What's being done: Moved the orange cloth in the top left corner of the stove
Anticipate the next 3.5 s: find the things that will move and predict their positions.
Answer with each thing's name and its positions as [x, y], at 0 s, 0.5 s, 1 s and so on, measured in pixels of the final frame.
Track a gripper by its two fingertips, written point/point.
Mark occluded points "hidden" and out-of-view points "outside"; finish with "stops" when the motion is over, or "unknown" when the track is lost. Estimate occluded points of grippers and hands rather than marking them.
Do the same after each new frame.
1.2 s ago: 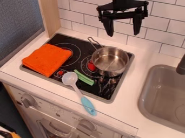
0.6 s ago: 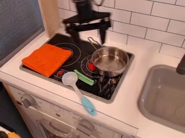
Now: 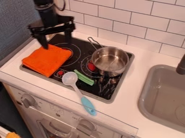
folded orange cloth: [47, 60] [47, 60] [49, 58] [54, 51] [64, 43] [68, 39] stops
black robot gripper: [47, 49]/[69, 44] [36, 63]/[56, 59] [38, 63]/[57, 60] [44, 56]/[63, 54] [55, 46]/[72, 44] [59, 42]/[76, 39] [61, 41]/[77, 38] [58, 28]/[76, 25]

